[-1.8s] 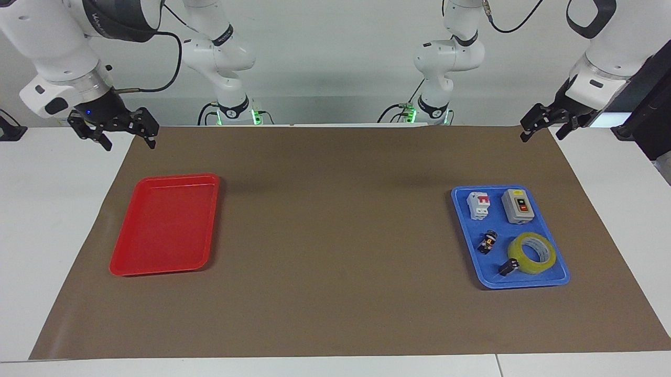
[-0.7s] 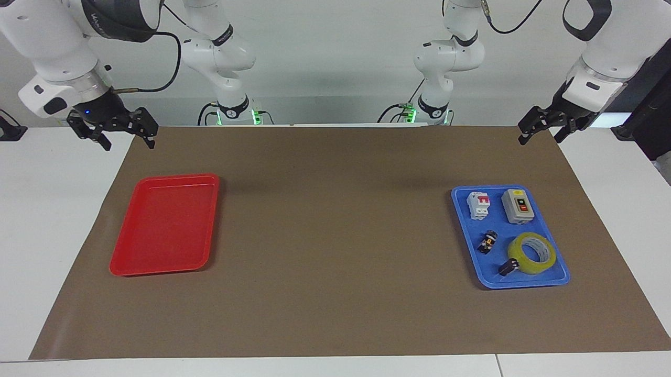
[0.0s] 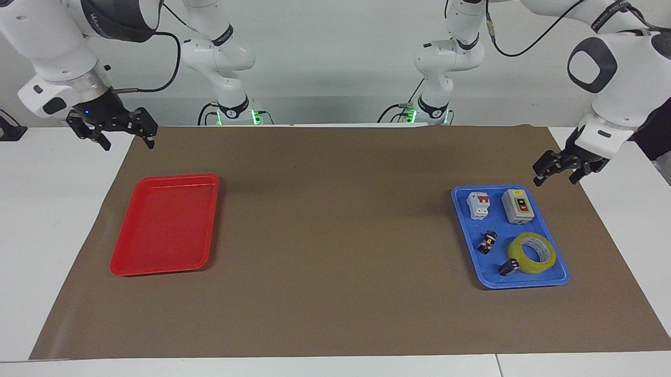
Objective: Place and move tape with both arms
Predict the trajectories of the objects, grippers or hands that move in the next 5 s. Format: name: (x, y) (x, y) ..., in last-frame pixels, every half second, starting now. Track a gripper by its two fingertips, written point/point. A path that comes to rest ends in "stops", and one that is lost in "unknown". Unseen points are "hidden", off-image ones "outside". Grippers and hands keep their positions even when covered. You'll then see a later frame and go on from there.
yellow tape roll: (532, 252) (532, 252) (532, 252) (532, 252) (532, 252) (532, 252) (532, 250) (519, 235) (467, 223) (379, 221) (337, 220)
robot's left gripper: (540, 185)/(573, 183) (544, 233)/(575, 230) (540, 245)/(569, 243) (532, 250)/(558, 245) (530, 251)/(553, 244) (526, 253)/(549, 246) (536, 251)/(542, 250) (551, 229)/(557, 227) (478, 225)/(485, 224) (392, 221)/(398, 219) (343, 220)/(349, 218)

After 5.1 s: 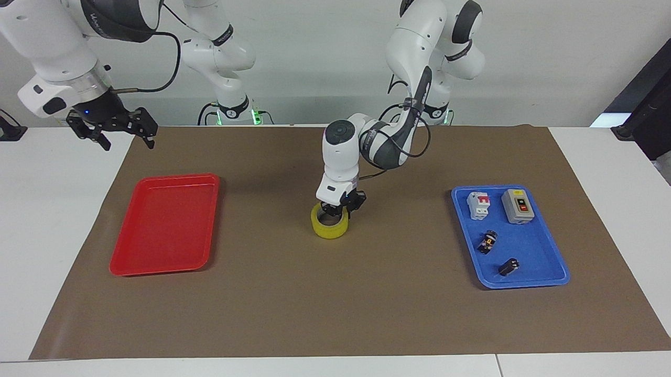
yellow tape roll: (330, 220) (331, 219) (331, 219) (331, 219) (331, 219) (331, 219) (331, 219) (331, 219) (331, 219) (330, 219) (307, 218)
robot's left gripper: (341, 220)/(347, 219) (345, 216)/(371, 209) (443, 193)/(473, 186) (508, 160)/(541, 158) (525, 144)/(557, 141) stops
robot's right gripper: (109, 147)/(150, 146) (111, 147)/(152, 146) (167, 160)/(207, 156) (257, 204)/(292, 202) (296, 224)/(326, 222) (297, 227)/(326, 226) (298, 224)/(327, 223) (300, 223)/(327, 221) (304, 221)/(325, 220) (310, 221)/(319, 221) (289, 220)/(296, 219)

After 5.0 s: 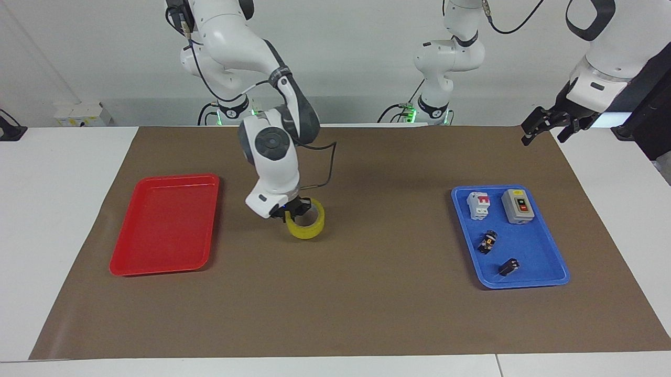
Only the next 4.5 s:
yellow tape roll: (305, 218) (206, 210) (166, 213) (174, 214) stops
robot's right gripper: (284, 220)/(290, 220) (182, 214)/(189, 212) (141, 218)/(148, 216) (157, 217)/(163, 216) (149, 220)/(167, 217) (118, 198)/(153, 191) (121, 159)/(160, 153) (130, 147)/(169, 142) (131, 150)/(170, 146) (129, 153)/(169, 149)

